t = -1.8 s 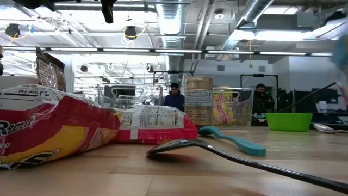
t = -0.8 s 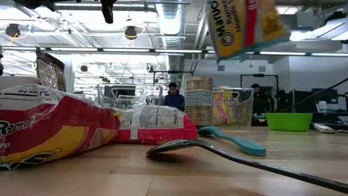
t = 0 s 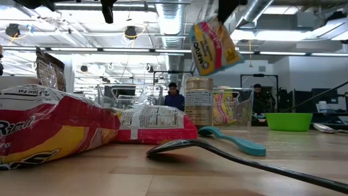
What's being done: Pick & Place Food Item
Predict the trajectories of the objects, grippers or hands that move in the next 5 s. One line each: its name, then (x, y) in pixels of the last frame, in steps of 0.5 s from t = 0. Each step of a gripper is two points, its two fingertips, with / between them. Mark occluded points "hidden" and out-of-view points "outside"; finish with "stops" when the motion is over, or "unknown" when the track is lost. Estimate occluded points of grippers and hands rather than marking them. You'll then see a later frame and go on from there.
yellow Maruchan ramen packet: (215, 47) (218, 60) (220, 75) (218, 88) (217, 98) (218, 102) (219, 102) (220, 103) stops
robot's right gripper: (220, 25)/(220, 25) (221, 41)/(221, 41) (223, 57)/(223, 57) (217, 71)/(217, 71) (219, 83)/(219, 83) (224, 85)/(224, 85) (227, 86)/(227, 86) (225, 86)/(225, 86) (228, 94)/(228, 94) (229, 95)/(229, 95) (225, 90)/(225, 90)

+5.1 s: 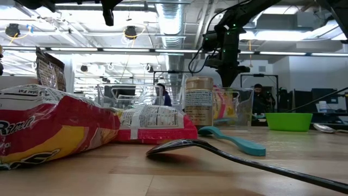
robot's left gripper: outside outside outside outside outside outside outside (93, 15)/(93, 15) (62, 35)/(62, 35) (57, 40)/(57, 40) (60, 56)/(60, 56)
robot's right gripper: (225, 89)/(225, 89) (226, 90)/(229, 90) (225, 86)/(228, 86) (225, 59)/(225, 59) (213, 22)/(213, 22) (227, 1)/(227, 1) outside outside (237, 1)/(237, 1) (238, 10)/(238, 10) (240, 16)/(240, 16)

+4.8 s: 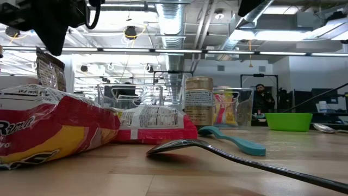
brown snack pouch: (52, 85) (52, 85) (52, 85) (52, 85) (52, 85) (49, 85) (46, 85) (59, 73) (108, 26) hidden (122, 1)
robot's left gripper: (57, 56)/(57, 56) (62, 47)/(63, 46) (57, 49)/(67, 45) (56, 65)/(66, 61) (53, 70)/(64, 66) (49, 72)/(59, 69) (52, 72)/(56, 70) (62, 64)/(62, 64) outside outside outside

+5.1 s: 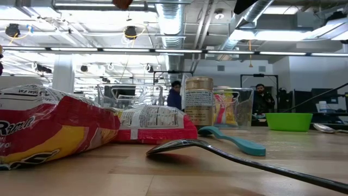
brown snack pouch: (122, 1) (144, 30) (145, 71) (137, 83) (129, 95) (126, 99) stops
robot's left gripper: outside (145, 14)/(145, 14) (145, 55)/(145, 55) (135, 76)/(135, 76) (130, 80)/(130, 80) (129, 85)/(129, 85) (129, 87)/(129, 87) (129, 87)/(129, 87) (129, 87)/(130, 87) (126, 87)/(129, 86) (132, 75)/(136, 74)

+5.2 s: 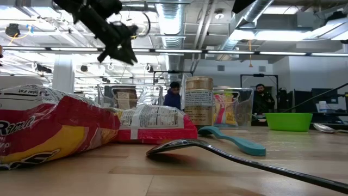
robot's left gripper: (134, 63)/(137, 60) (137, 19)/(138, 14) outside (134, 29)/(138, 21) (107, 91)/(114, 88) (114, 89)/(121, 85) (146, 63)/(153, 56) (167, 27)/(167, 27) (164, 46)/(164, 46) (146, 77)/(146, 77) (128, 91)/(128, 91)

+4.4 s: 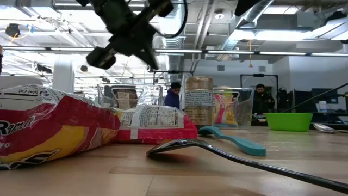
robot's left gripper: (155, 70)/(155, 70) (129, 90)/(129, 90) (123, 98)/(124, 98) (128, 96)/(128, 96) (133, 94)/(133, 94) (125, 97)/(135, 92) (134, 94)/(149, 86) (148, 86)/(161, 77) (175, 53)/(180, 48) (200, 56)/(200, 56) (160, 67)/(160, 67)
robot's right gripper: (236, 15)/(236, 15) (236, 15)/(236, 15) (236, 15)/(236, 15) (236, 15)/(236, 15) (236, 15)/(236, 15) (236, 15)/(236, 15) (236, 15)/(236, 15) (237, 15)/(237, 15) (242, 17)/(242, 17) (249, 19)/(249, 19) (249, 18)/(249, 18)

